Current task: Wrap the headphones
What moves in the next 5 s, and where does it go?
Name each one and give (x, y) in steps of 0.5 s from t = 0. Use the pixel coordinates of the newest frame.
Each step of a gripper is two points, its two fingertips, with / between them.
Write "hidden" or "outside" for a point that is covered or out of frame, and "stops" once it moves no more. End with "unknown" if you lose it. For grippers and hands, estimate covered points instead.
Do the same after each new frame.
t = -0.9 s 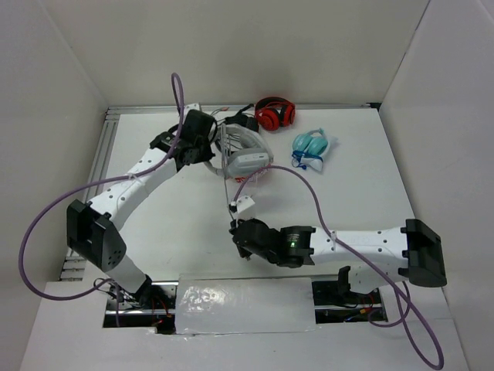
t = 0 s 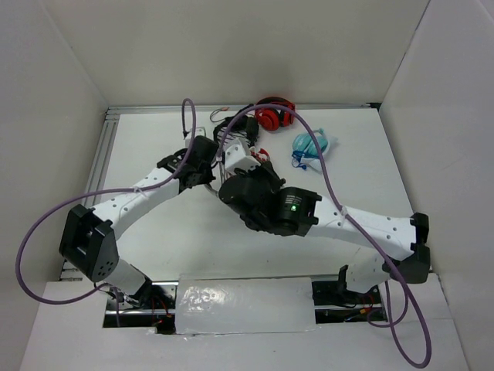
white-grey headphones with cable: (240, 177) (250, 198) (253, 217) (252, 224) (248, 218) (232, 192) (210, 159) (188, 141) (185, 131) (184, 126) (183, 127)
robot's left gripper: (203, 176)/(206, 175) (224, 192)/(227, 192) (233, 197)/(236, 198) (230, 200)/(232, 202) (227, 193)/(230, 195) (209, 180)/(212, 182) (175, 156)/(178, 155) (157, 146)/(160, 145) (157, 136)/(160, 135) (158, 133)/(160, 132) (155, 132)/(162, 130)
robot's right gripper: (268, 161)/(269, 160) (259, 147)/(260, 146) (264, 164)/(265, 163) (256, 177)/(257, 173) (265, 166)/(274, 154) (280, 162)/(295, 144) (290, 167)/(311, 160) (302, 177)/(325, 180) (298, 177)/(322, 182) (299, 174)/(322, 179) (300, 170)/(324, 175)

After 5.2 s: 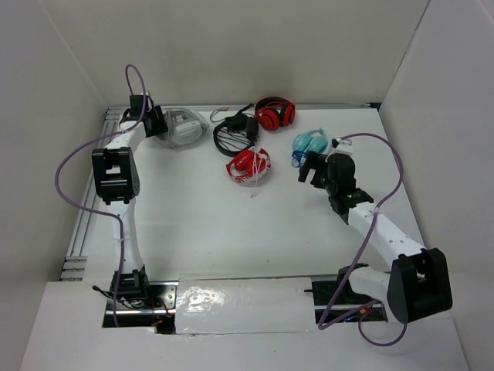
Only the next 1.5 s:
robot's left gripper: (150, 134)/(165, 130) (139, 141)/(161, 135) (134, 138)/(156, 129) (135, 133)/(157, 123)
robot's right gripper: (301, 169)/(325, 174) (303, 170)/(327, 176) (304, 167)/(329, 173) (305, 158)/(329, 165)

